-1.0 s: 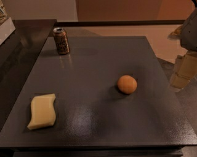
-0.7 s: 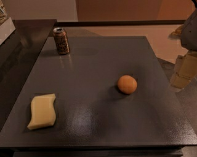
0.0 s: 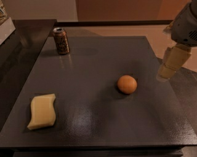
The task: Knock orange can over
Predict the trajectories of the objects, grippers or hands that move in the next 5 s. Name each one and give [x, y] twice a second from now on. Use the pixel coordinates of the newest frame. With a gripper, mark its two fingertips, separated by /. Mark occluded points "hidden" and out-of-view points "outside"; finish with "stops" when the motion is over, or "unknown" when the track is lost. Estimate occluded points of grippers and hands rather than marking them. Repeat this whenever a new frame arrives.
robot gripper: [161, 79]/[161, 69] [143, 67]/[144, 59] [125, 56]/[127, 49] [110, 50]/[113, 43] [96, 48]/[100, 41] [86, 48]/[90, 41] [79, 49]/[83, 42] [76, 49]/[80, 43] [69, 50]/[73, 43] [64, 48]/[68, 42] [60, 46]/[65, 40]

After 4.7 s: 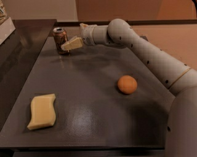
orange soda can: [62, 41] [62, 41] [62, 40] [62, 39] [63, 36] [65, 35] [70, 37] [75, 44] [79, 49] [82, 54] [83, 55]
robot gripper: [62, 48]/[67, 41] [59, 45]/[64, 39] [56, 43]/[61, 37] [53, 40]/[58, 35] [53, 38]/[58, 33] [56, 38]/[60, 33] [61, 42]/[64, 36] [67, 50]/[70, 43] [72, 56]/[75, 49] [76, 61]/[79, 53] [77, 62]/[80, 53]

